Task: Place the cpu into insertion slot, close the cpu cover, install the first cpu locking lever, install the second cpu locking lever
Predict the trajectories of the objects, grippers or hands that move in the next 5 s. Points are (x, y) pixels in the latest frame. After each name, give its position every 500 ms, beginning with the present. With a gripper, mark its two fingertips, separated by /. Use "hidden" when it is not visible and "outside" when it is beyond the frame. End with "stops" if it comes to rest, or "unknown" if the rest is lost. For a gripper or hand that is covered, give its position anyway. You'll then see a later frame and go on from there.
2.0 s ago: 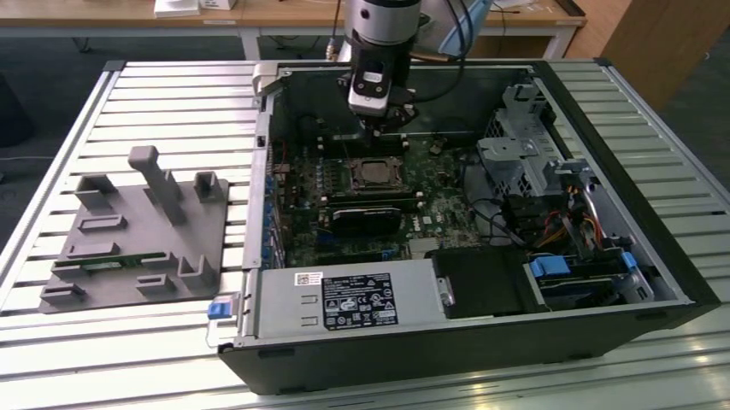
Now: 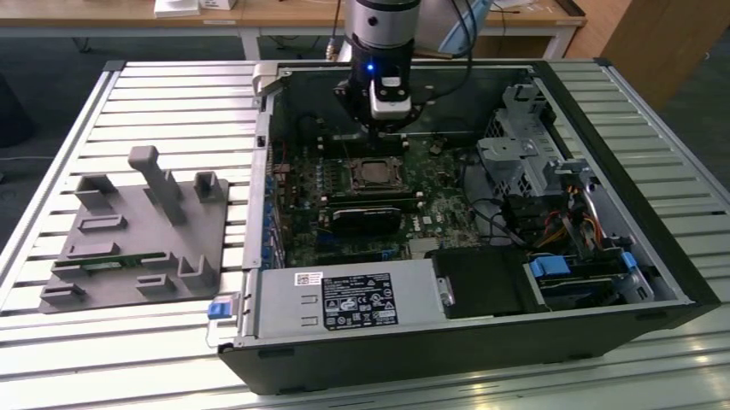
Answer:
gripper: (373, 152)/(373, 152) (373, 152)/(373, 152) (373, 152)/(373, 152) (373, 152)/(372, 152) (373, 152)/(372, 152) (372, 153)/(372, 153) (368, 153)/(367, 153) (362, 153)/(361, 153) (353, 154)/(353, 154) (344, 154)/(344, 154) (340, 154)/(340, 154)

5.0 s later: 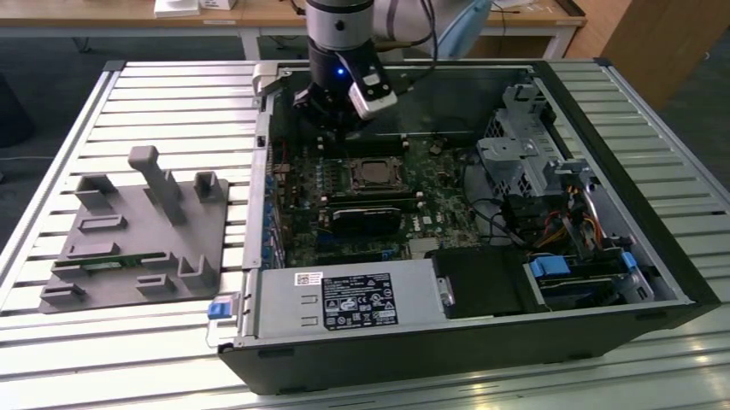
thin metal CPU locking lever: (346, 149) (346, 149) (346, 149) (346, 149) (346, 149) (346, 149) (346, 149) (349, 149) (356, 150) (364, 150) (370, 150)
gripper: (340, 154)/(340, 154) (336, 153)/(335, 153) (334, 152)/(333, 152) (332, 149)/(332, 149) (331, 147)/(331, 147) (331, 144)/(331, 144) (332, 144)/(331, 144) (336, 144)/(335, 144) (345, 143)/(344, 143) (357, 142)/(356, 142) (358, 140)/(357, 140)

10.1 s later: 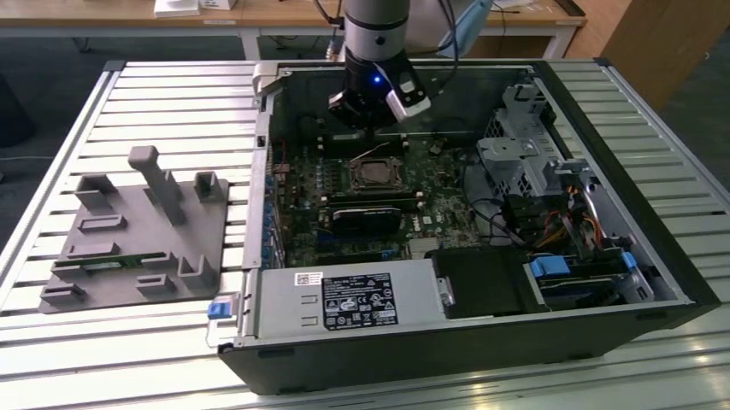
gripper: (367, 148)/(367, 148) (370, 149)/(370, 149) (372, 149)/(372, 149) (375, 149)/(374, 149) (378, 151)/(377, 151) (379, 152)/(378, 152) (379, 154)/(379, 154) (380, 156)/(379, 156) stops

